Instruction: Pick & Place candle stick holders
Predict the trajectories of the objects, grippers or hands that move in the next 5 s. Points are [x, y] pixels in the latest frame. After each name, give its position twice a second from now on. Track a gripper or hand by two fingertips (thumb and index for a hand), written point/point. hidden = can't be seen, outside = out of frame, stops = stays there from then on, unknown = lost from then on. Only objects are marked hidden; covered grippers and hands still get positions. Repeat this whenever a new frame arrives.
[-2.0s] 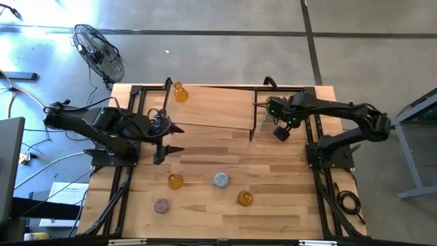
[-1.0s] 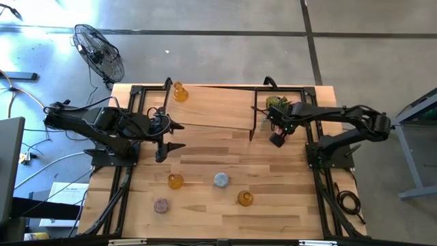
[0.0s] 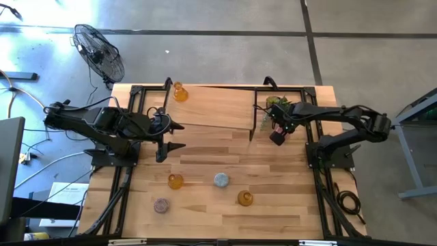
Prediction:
pink glass candle holder: [281, 131] [281, 131] [281, 131] [283, 135] hidden [257, 111] [247, 104] [242, 97] stops
human hand: outside outside outside outside outside outside outside [379, 3]/[382, 7] [371, 66]/[377, 71] [377, 144]/[384, 151] outside
robot's left gripper: [185, 128]/[186, 144] [185, 129]/[186, 145] [185, 129]/[186, 145] [186, 131]/[188, 147] [187, 131]/[188, 146] [187, 132]/[188, 148] [188, 133]/[188, 149] [186, 133]/[187, 149] [187, 133]/[187, 149] [189, 137]/[189, 153] [189, 139]/[189, 155]
robot's right gripper: [278, 138]/[288, 127] [277, 140]/[286, 129] [279, 140]/[287, 131] [284, 143]/[291, 134] [286, 144]/[293, 135] [265, 125]/[272, 113] [241, 111]/[246, 98] [240, 105]/[245, 94] stops

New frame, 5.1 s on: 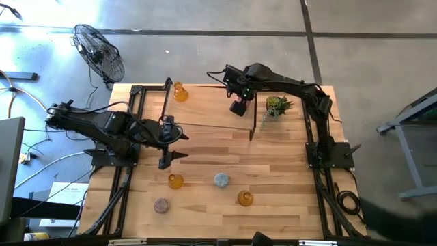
robot's right gripper: [240, 108]/[246, 96] [238, 108]/[244, 96] [238, 108]/[244, 97] [237, 111]/[243, 99] [237, 111]/[243, 100] [236, 111]/[243, 101] [236, 111]/[243, 101] [236, 112]/[243, 102] [236, 113]/[243, 102] [241, 107]/[249, 93] [242, 103]/[251, 87]

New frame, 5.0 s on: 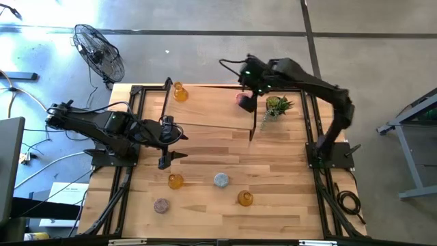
robot's left gripper: [188, 139]/[188, 155] [188, 139]/[188, 155] [189, 144]/[189, 159] [175, 161]/[174, 176] [173, 167]/[170, 182] [171, 170]/[171, 185] [173, 170]/[172, 185] [174, 167]/[174, 182] [176, 172]/[176, 183] [175, 174]/[175, 182] [175, 161]/[175, 170]
robot's right gripper: [242, 103]/[251, 87] [249, 132]/[255, 110] [246, 150]/[254, 127] [249, 157]/[258, 134] [244, 170]/[252, 148] [240, 182]/[245, 160] [238, 191]/[243, 168] [239, 194]/[243, 171] [239, 195]/[243, 171] [241, 197]/[244, 174] [241, 198]/[244, 174]

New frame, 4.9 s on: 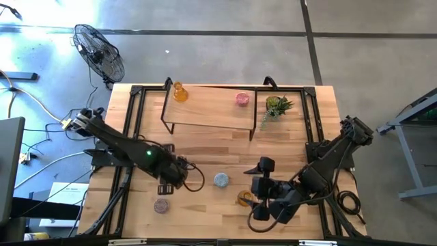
amber glass candle holder: hidden [186, 145] [185, 111] [190, 104] [195, 98] [198, 93] [197, 95] [195, 96] hidden [195, 96] [195, 96]
robot's left gripper: [175, 166]/[174, 175] [181, 136]/[181, 146] [181, 102]/[182, 111] [185, 94]/[186, 102] [195, 89]/[196, 96] [197, 85]/[198, 91] [197, 85]/[198, 92] [201, 84]/[202, 90] [223, 93]/[223, 100] [204, 139]/[202, 146] [201, 152]/[199, 161]
robot's right gripper: [241, 198]/[244, 174] [239, 199]/[242, 174] [236, 201]/[240, 176] [236, 199]/[242, 175] [234, 196]/[242, 173] [232, 195]/[240, 172] [232, 194]/[239, 172] [232, 194]/[239, 172] [231, 196]/[239, 174] [234, 205]/[241, 182] [236, 207]/[241, 182]

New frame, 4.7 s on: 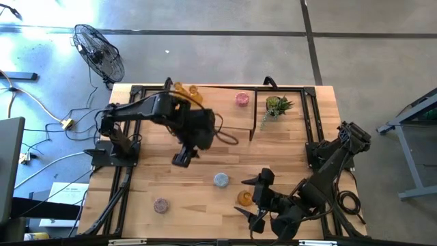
robot's left gripper: [202, 150]/[199, 158] [200, 154]/[197, 168] [192, 168]/[188, 190] [196, 167]/[191, 186] [216, 155]/[211, 172] [220, 159]/[214, 175] [224, 162]/[221, 178] [221, 166]/[220, 182] [222, 169]/[220, 185] stops
robot's right gripper: [235, 206]/[241, 183] [236, 207]/[241, 182] [238, 210]/[240, 186] [238, 209]/[241, 185] [242, 215]/[243, 190] [246, 221]/[248, 195] [246, 221]/[249, 196] [241, 215]/[246, 190] stops

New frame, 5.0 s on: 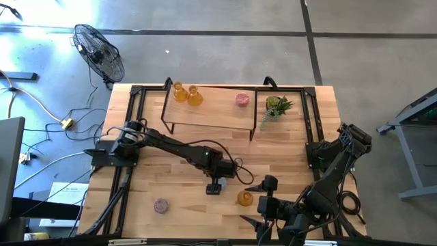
blue glass candle holder: [221, 180] [221, 180] [221, 180] [221, 180] [221, 180] [221, 180] [221, 180] [217, 179] [216, 175] [217, 169] [217, 141]
robot's left gripper: [220, 169]/[219, 186] [220, 172]/[218, 189] [220, 173]/[218, 190] [221, 174]/[219, 190] [224, 174]/[221, 190] [224, 174]/[221, 190] [224, 174]/[221, 186] [215, 176]/[212, 188] [219, 175]/[215, 186] [221, 168]/[217, 179] [223, 143]/[219, 156]
robot's right gripper: [241, 215]/[245, 190] [241, 215]/[245, 190] [241, 215]/[245, 190] [242, 215]/[246, 190] [241, 215]/[246, 190] [241, 215]/[246, 190] [241, 215]/[246, 190] [241, 222]/[244, 196] [250, 241]/[251, 211] outside/[253, 217] outside/[255, 221]

